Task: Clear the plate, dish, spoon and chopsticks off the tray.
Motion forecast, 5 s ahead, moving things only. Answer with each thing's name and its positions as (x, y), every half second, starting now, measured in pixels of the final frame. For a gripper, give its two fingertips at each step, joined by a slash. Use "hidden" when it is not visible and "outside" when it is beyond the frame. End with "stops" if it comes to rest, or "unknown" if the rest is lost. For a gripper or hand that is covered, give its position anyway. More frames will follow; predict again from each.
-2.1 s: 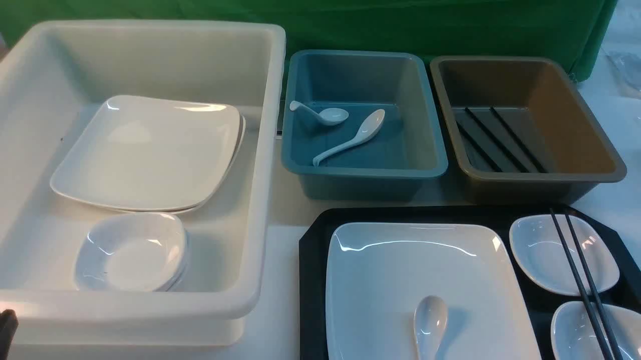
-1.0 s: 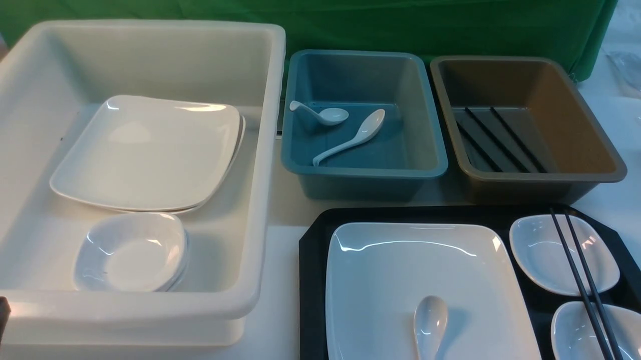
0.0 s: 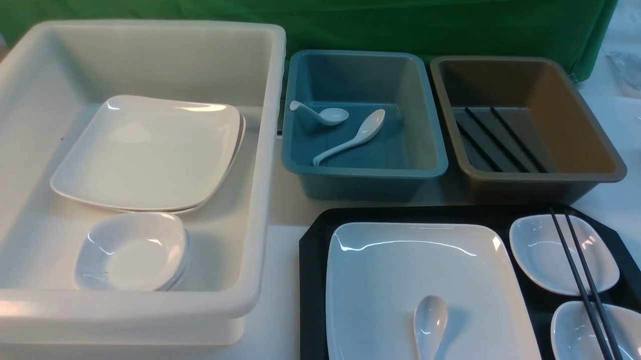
black chopstick: (583, 292) (583, 292) (583, 292) (583, 292) (589, 289) (581, 201) (570, 93) (519, 80) (479, 138) (473, 140) (473, 140)
black chopstick: (595, 292) (595, 292) (595, 292) (595, 292) (595, 290) (585, 202) (574, 93) (523, 80) (490, 140) (484, 142) (482, 142)
robot's left gripper: outside (14, 227)/(19, 227) (91, 280)/(91, 280) (102, 277)/(102, 277) (103, 268)/(103, 268) (104, 265)/(104, 265) (112, 247)/(112, 247) (109, 255)/(109, 255) (109, 256)/(109, 256) (205, 192)/(205, 192) (409, 317)/(412, 320)
robot's right gripper: outside outside (605, 359)/(622, 358) (600, 346)/outside (605, 353)/(618, 353) (614, 344)/(630, 344) (601, 115)/(616, 116) (511, 123)/(522, 124) (499, 156)/(519, 158) (588, 61)/(591, 61) outside

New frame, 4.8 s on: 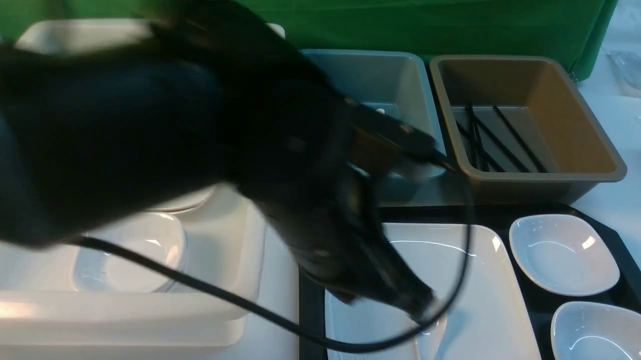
white ceramic spoon: (430, 336) hidden hidden (431, 334) (419, 164) (402, 74) (388, 115) (383, 140) stops
white spoon with hooked handle: (353, 137) (353, 137) (353, 137) (353, 137) (353, 137) (348, 138) (342, 141) stops
robot's left gripper: (356, 279)/(357, 280) (424, 337)/(450, 358) outside outside (442, 160)/(451, 165) (363, 67)/(370, 68) (342, 111)/(368, 117) outside (190, 121)/(190, 121) (147, 198)/(147, 198) (145, 197)/(146, 198)

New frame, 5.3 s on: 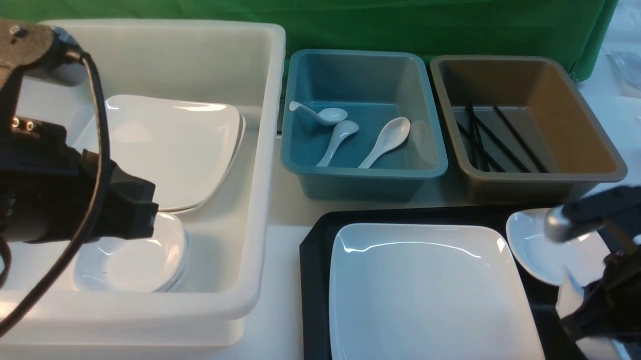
small white dish: (597, 328) (460, 190) (260, 132) (125, 190) (129, 238) (135, 245) stops
small white dish: (559, 247) (559, 247) (559, 247) (559, 247) (559, 247) hidden (559, 247) (559, 247) (559, 247) (572, 252) (593, 228)
large white square plate: (432, 305) (432, 305) (432, 305) (432, 305) (432, 305) (432, 305) (432, 305) (432, 305) (432, 305) (435, 302) (442, 296)
robot's left gripper: (142, 193)/(143, 193) (37, 183)/(39, 183) outside outside outside outside outside outside stops
robot's right gripper: (584, 323)/(590, 321) (555, 186)/(560, 183) (208, 109)/(213, 105) (120, 214)/(124, 210) (103, 254)/(125, 229) (169, 183)/(189, 158) (547, 160)/(550, 159) (574, 280)/(614, 262) (541, 289)/(574, 266) (545, 285)/(555, 276) (577, 230)/(582, 227)

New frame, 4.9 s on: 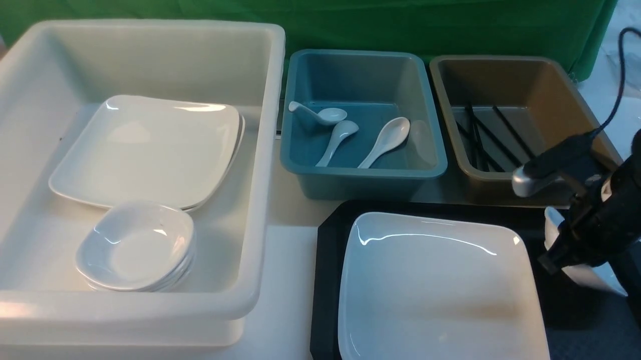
small white dish: (584, 253) (401, 131) (233, 111) (145, 188) (129, 238) (133, 242) stops
large white square plate: (442, 296) (442, 296) (442, 296) (442, 296) (442, 296) (442, 296) (442, 296) (442, 296) (442, 296) (420, 296) (424, 289)
black serving tray: (492, 296) (492, 296) (492, 296) (492, 296) (492, 296) (492, 296) (492, 296) (492, 296) (492, 296) (472, 300) (465, 301)
robot's right gripper: (565, 254)/(570, 251) (489, 86)/(494, 83) (150, 171)/(154, 167) (131, 221)/(136, 215) (129, 244)/(150, 220) (114, 234)/(153, 196) (398, 82)/(400, 81) (588, 200)/(592, 200) (513, 243)/(547, 253) (485, 250)/(499, 251) (495, 224)/(500, 224)

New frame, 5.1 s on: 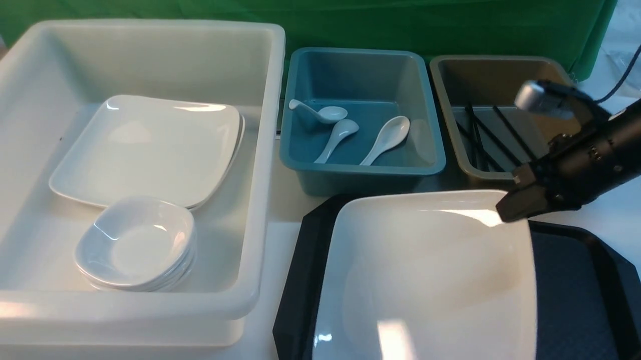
large white square plate: (428, 287) (455, 215) (367, 103) (218, 12) (182, 20) (146, 28) (103, 49) (130, 95) (149, 116) (155, 118) (149, 141)
robot's right gripper: (505, 213)/(508, 213) (547, 158)/(551, 157) outside outside outside outside outside (209, 36)/(213, 36) (209, 51)/(222, 48) (207, 51)/(230, 47) (212, 44)/(237, 37)

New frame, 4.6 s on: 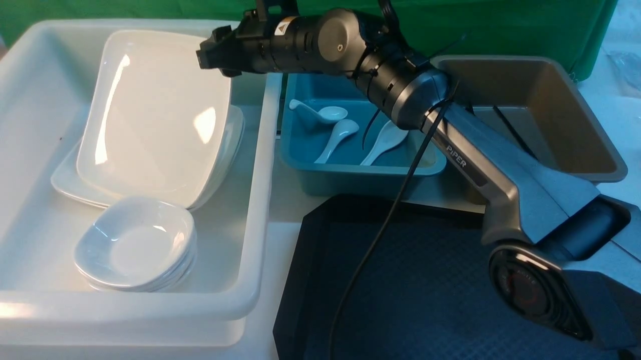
large white square plate: (155, 118) (147, 147) stops
robot's left gripper: outside outside outside (45, 157)/(47, 157) (47, 158)/(49, 159) (40, 164)/(42, 164) outside outside outside outside outside
robot's right gripper: (208, 46)/(232, 41) (213, 45)/(238, 37) outside outside outside outside outside outside outside outside outside

